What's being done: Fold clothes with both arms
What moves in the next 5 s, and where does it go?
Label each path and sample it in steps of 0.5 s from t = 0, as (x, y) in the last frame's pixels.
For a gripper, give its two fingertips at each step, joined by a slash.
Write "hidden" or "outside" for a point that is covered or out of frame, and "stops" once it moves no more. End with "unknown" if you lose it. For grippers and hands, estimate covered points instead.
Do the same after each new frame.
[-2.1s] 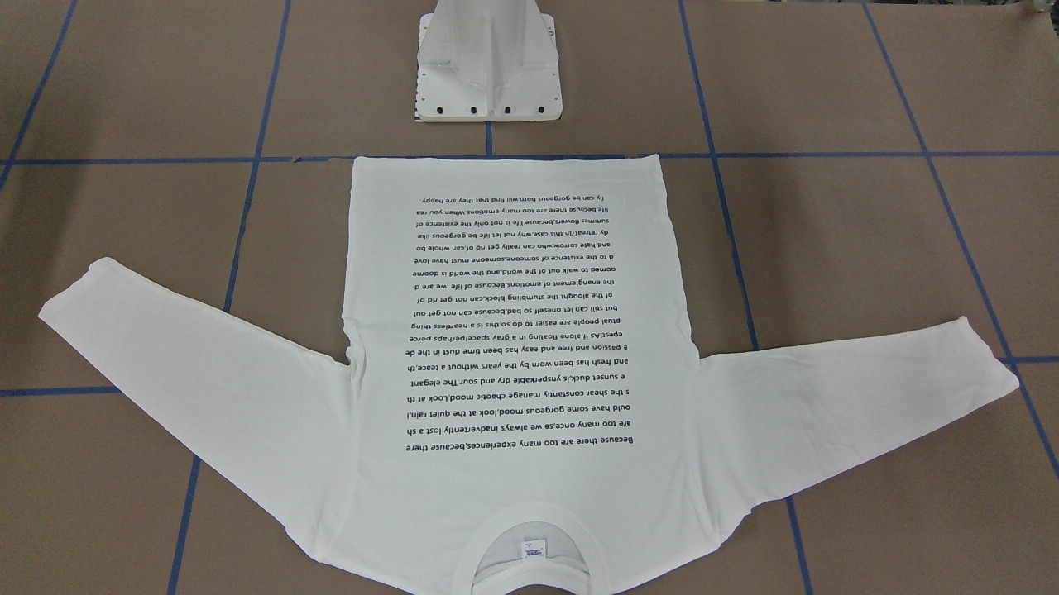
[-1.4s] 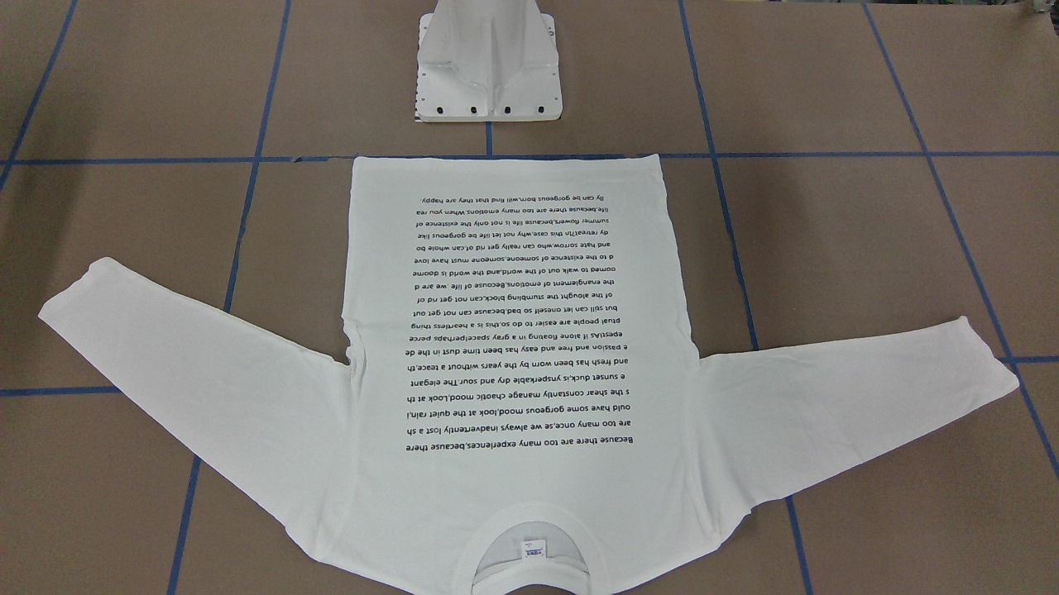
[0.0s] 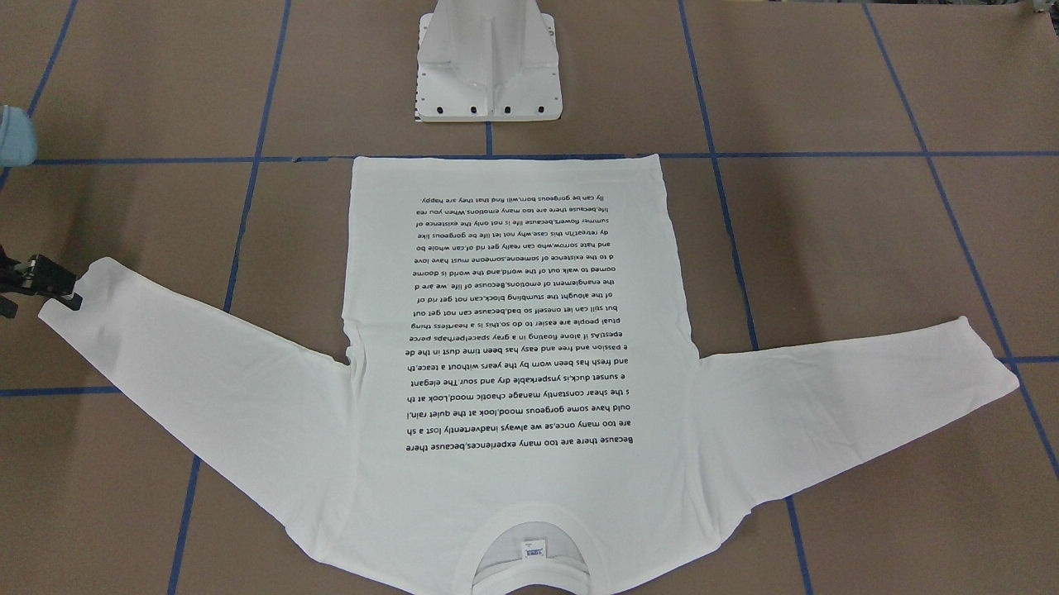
white long-sleeved shirt with black text: (523, 390) (523, 390) (523, 390) (523, 390) (525, 391) (529, 392) (538, 394) (547, 395) (557, 394) (568, 394) (571, 393)
robot's right gripper: (76, 306)/(16, 313) (86, 296)/(27, 301) (84, 299)/(28, 301) (84, 301)/(49, 303) (88, 300)/(74, 300) (110, 290)/(107, 290) (176, 291)/(173, 291) (303, 310)/(300, 310) (484, 295)/(481, 296) (598, 304)/(595, 305) (620, 330)/(618, 331)

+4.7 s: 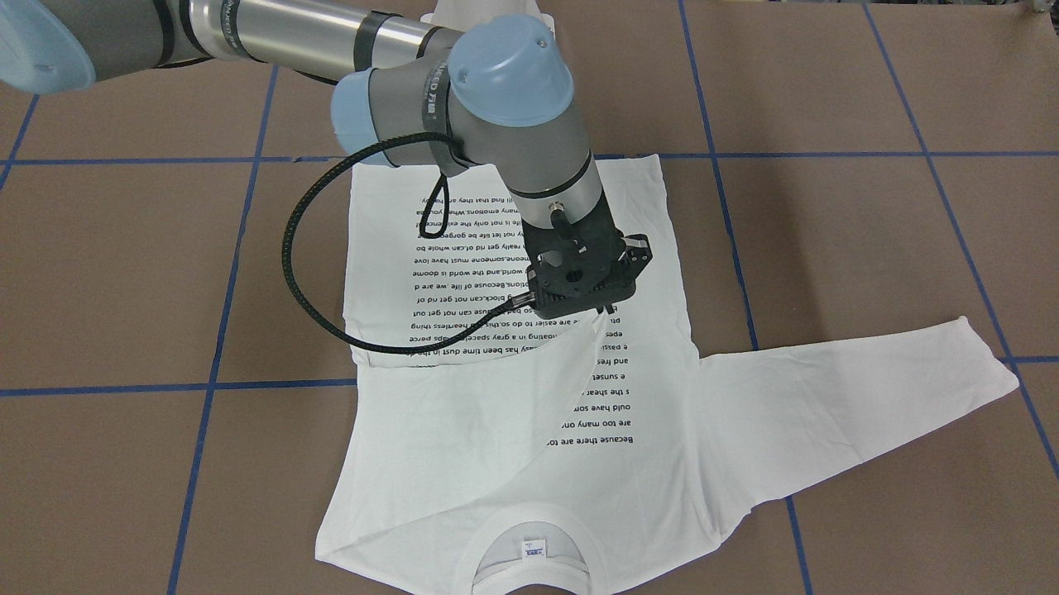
robot's left gripper: outside outside outside outside outside outside/(1013, 326) (1033, 335)/(983, 344) (1022, 351)/(972, 361) (1013, 355)/(969, 362) (1003, 358)/(975, 363) (1003, 357)/(974, 361)
robot's right gripper: (606, 309)/(603, 310) (628, 346)/(625, 346) (690, 344)/(662, 354) (704, 331)/(638, 351) (604, 323)/(533, 333) (435, 319)/(358, 329) (295, 311)/(214, 327) (285, 306)/(206, 323) stops

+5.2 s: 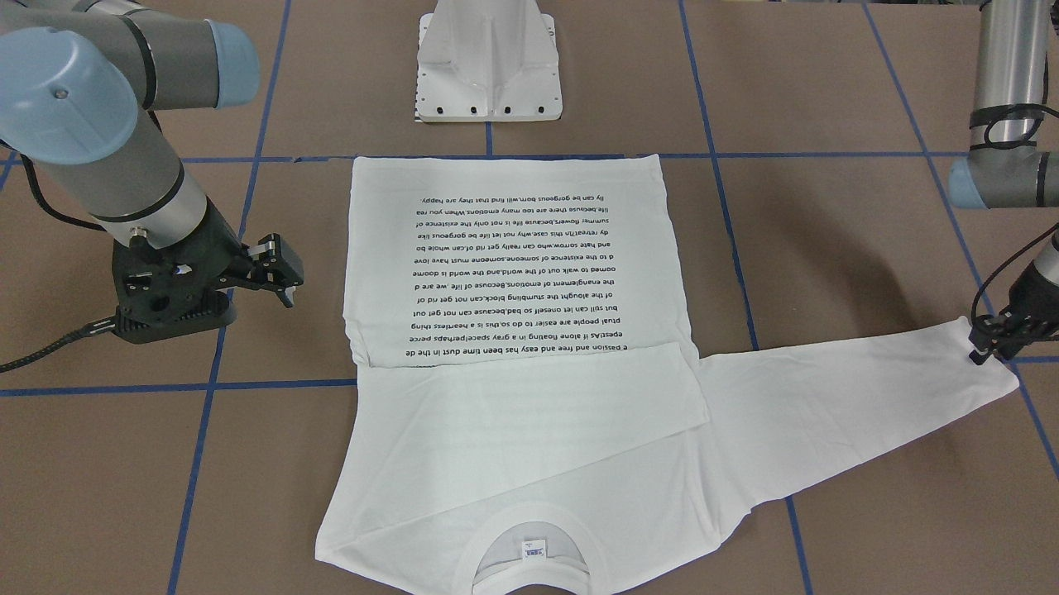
white long-sleeved shirt with black text: (571, 393) (570, 393) (570, 393) (561, 393) (543, 391) (523, 387) stops
robot's left gripper: (1003, 356)/(974, 361) (992, 359)/(982, 361) (976, 364)/(975, 365) (910, 358)/(909, 359) (732, 351)/(730, 351) (537, 310)/(535, 310) (468, 283)/(466, 283) (434, 307)/(433, 307) (408, 283)/(399, 285) (440, 281)/(381, 287) (520, 280)/(461, 280)
robot's right gripper: (287, 302)/(207, 319) (288, 300)/(207, 316) (281, 294)/(201, 311) (242, 277)/(163, 292) (169, 262)/(90, 273) (125, 253)/(47, 261) (123, 254)/(46, 262) (125, 260)/(48, 266) (134, 267)/(57, 274) (170, 272)/(96, 281) (270, 257)/(205, 262)

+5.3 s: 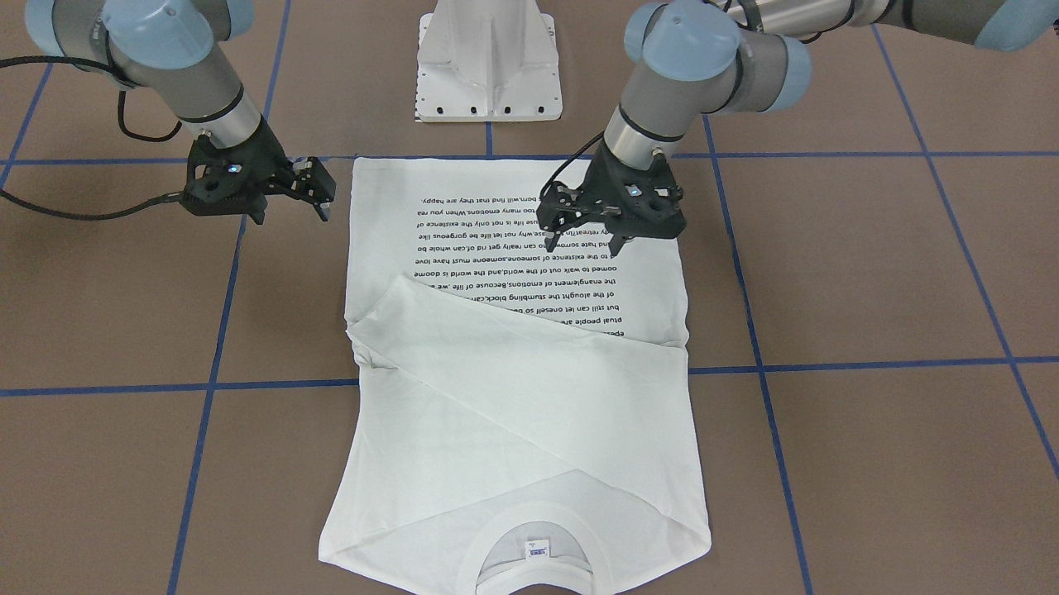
robot's left gripper: (605, 254)/(546, 250) (690, 221)/(633, 214) (705, 210)/(648, 204) (706, 208)/(648, 202) (705, 208)/(647, 202) (703, 208)/(646, 201) (711, 213)/(655, 209) (708, 193)/(661, 194) (667, 165)/(627, 172) stops
robot's right gripper: (323, 220)/(263, 223) (376, 173)/(322, 173) (385, 164)/(334, 163) (381, 169)/(335, 167) (376, 168)/(345, 166) (367, 163)/(359, 163) (369, 160)/(368, 159) stops

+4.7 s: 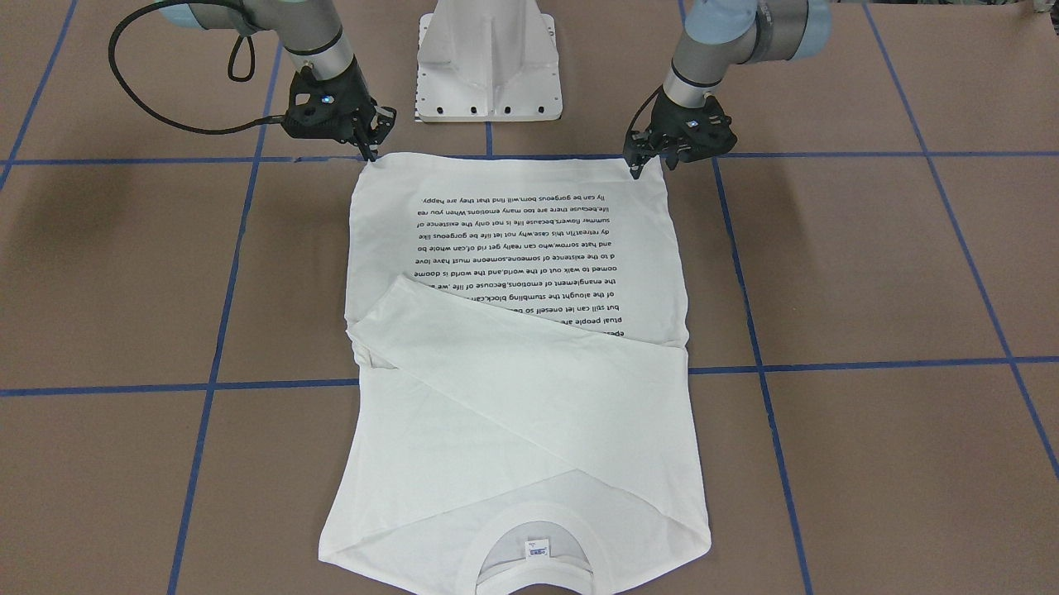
white long-sleeved shirt with black text: (518, 385) (518, 385) (518, 385) (515, 370) (509, 342) (504, 327) (500, 314) (495, 301) (497, 329) (499, 343) (500, 352)
robot's left gripper: (667, 168)/(634, 176) (662, 167)/(635, 174) (647, 168)/(642, 169) (639, 153)/(637, 153) (633, 109)/(631, 110) (611, 46)/(610, 46) (614, 37)/(612, 36) (639, 106)/(638, 106) (658, 171)/(657, 171) (659, 257)/(657, 257) (700, 345)/(698, 345)
robot's right gripper: (373, 159)/(371, 159) (373, 160)/(372, 160) (373, 160)/(371, 160) (361, 156)/(359, 156) (324, 117)/(322, 117) (310, 47)/(308, 47) (298, 70)/(296, 70) (292, 156)/(291, 156) (269, 254)/(268, 254) (290, 343)/(288, 343) (300, 403)/(298, 403)

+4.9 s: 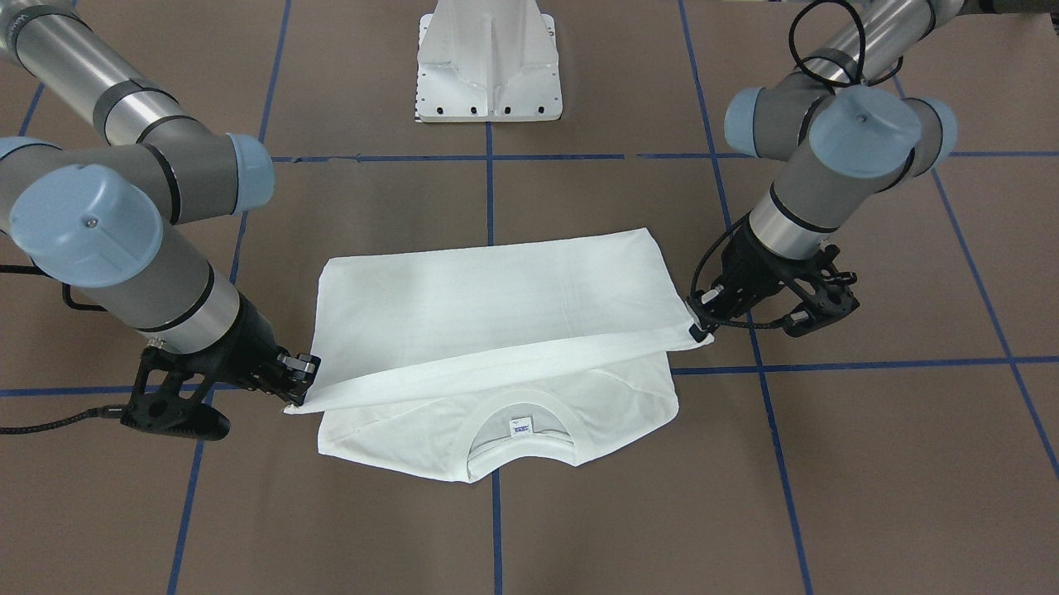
white long-sleeved shirt with black text: (500, 352) (500, 353) (501, 355) (502, 355) (503, 355) (503, 355) (503, 355) (500, 354) (492, 351) (485, 349) (414, 302)
robot's left gripper: (697, 335)/(695, 335) (708, 376)/(706, 376) (694, 383)/(692, 384) (688, 383)/(686, 383) (705, 375)/(672, 388) (720, 356)/(673, 375) (718, 339)/(670, 357) (723, 337)/(675, 354) (724, 336)/(675, 353) (720, 333)/(671, 349) (716, 330)/(666, 345)
robot's right gripper: (300, 396)/(298, 396) (293, 419)/(291, 419) (306, 416)/(304, 416) (329, 404)/(327, 404) (346, 396)/(302, 394) (356, 315)/(296, 315) (368, 288)/(312, 286) (360, 292)/(330, 290) (350, 287)/(339, 286) (327, 274)/(325, 274) (257, 210)/(255, 209)

